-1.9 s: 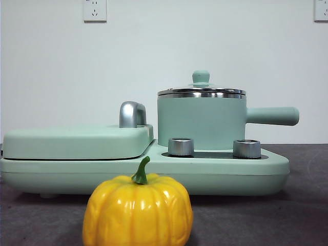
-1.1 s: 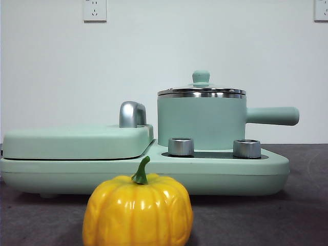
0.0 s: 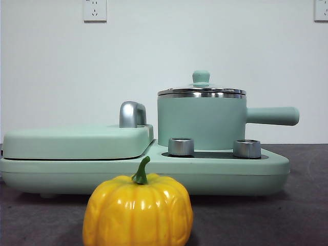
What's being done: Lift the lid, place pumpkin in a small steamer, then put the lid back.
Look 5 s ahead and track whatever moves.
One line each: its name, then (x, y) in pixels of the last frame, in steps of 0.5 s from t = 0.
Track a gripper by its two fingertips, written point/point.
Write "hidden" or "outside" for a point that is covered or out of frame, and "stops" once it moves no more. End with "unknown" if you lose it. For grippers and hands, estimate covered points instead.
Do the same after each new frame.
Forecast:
left gripper: outside outside (12, 4)/(10, 7) (45, 24)/(43, 27) (67, 22)/(62, 27) (79, 20)/(66, 27) (108, 32)/(93, 39) (149, 43)/(132, 49) (183, 49)/(165, 55) (203, 60)/(185, 65) (211, 73)/(192, 79)
right gripper: outside outside outside (282, 26)/(284, 30) (267, 31)/(271, 35) (259, 33)/(273, 36) (256, 30)/(274, 34) (255, 28)/(273, 31) (255, 27)/(272, 30) (254, 25)/(272, 28) (253, 23)/(271, 26)

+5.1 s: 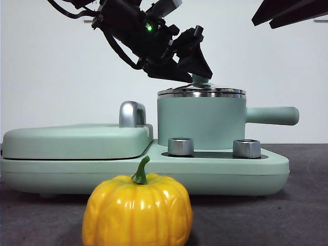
glass lid with green knob: (201, 87) (201, 87) (202, 87) (202, 86) (184, 71) (153, 54) (105, 37) (66, 43) (57, 35) stops
left gripper: (211, 76)/(193, 81) (211, 77)/(193, 81) (211, 77)/(199, 81) (210, 77)/(198, 80) (192, 59)/(181, 63) (162, 40)/(150, 43) (116, 21)/(104, 25) (81, 26)/(69, 30) (71, 15)/(60, 19) (69, 12)/(58, 16) (69, 12)/(58, 16)
right gripper: (253, 23)/(271, 26) (253, 23)/(271, 26) (253, 23)/(271, 26) (253, 23)/(271, 26) (253, 23)/(271, 26) (253, 23)/(271, 26) (251, 22)/(270, 26) (230, 17)/(246, 26) (195, 47)/(211, 56) (159, 126)/(179, 120) (140, 206)/(162, 177)

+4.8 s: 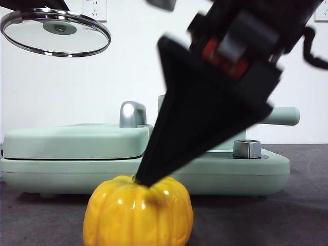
yellow toy pumpkin: (138, 211) (138, 211) (138, 211) (138, 211) (137, 213) (150, 216) (199, 184) (261, 77) (257, 16) (223, 32) (196, 92)
right gripper: (142, 183)/(163, 160) (138, 241)/(161, 204) (145, 182)/(169, 157) (117, 170)/(161, 154) (106, 200)/(154, 176) (116, 218)/(163, 188) (166, 173)/(208, 151) (227, 55)/(270, 48) (230, 3)/(272, 2) (203, 23)/(241, 21) (178, 89)/(209, 84)

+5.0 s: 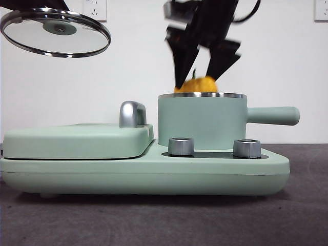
glass lid with green knob: (56, 33) (56, 33) (56, 33) (56, 33) (59, 33) (83, 33) (132, 32) (176, 55) (194, 70) (200, 80) (201, 83)
left gripper: (69, 12)/(58, 16) (69, 12)/(58, 16) (69, 12)/(58, 16) (69, 12)/(58, 17) (73, 12)/(61, 16) (97, 13)/(85, 17) (143, 13)/(130, 18) (184, 39)/(172, 43) (202, 56)/(190, 61) (208, 68)/(196, 73) (210, 71)/(197, 75)
right gripper: (178, 88)/(209, 83) (177, 112)/(206, 110) (175, 123)/(205, 122) (181, 97)/(208, 98) (208, 48)/(232, 51) (275, 17)/(298, 24) outside outside outside outside outside

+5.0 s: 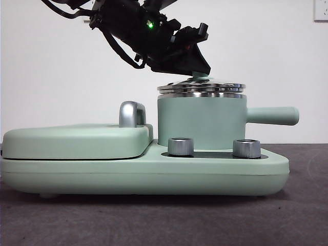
left gripper: (210, 71)/(197, 75) (209, 74)/(196, 78) (211, 74)/(199, 78) (212, 76)/(199, 80) (212, 77)/(199, 81) (202, 64)/(180, 73) (156, 53)/(126, 68) (78, 57)/(44, 77) (35, 45)/(16, 59) (27, 41)/(22, 46) outside
right gripper: outside outside outside outside outside outside outside (278, 22)/(297, 33) (246, 45)/(260, 51) (248, 51)/(254, 55) (248, 51)/(253, 54)

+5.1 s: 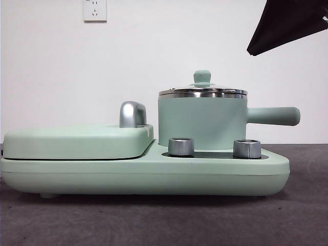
right gripper: (248, 51)/(253, 54) (249, 51)/(254, 55) (249, 51)/(255, 54) (283, 50)/(286, 53) outside outside outside outside outside outside outside

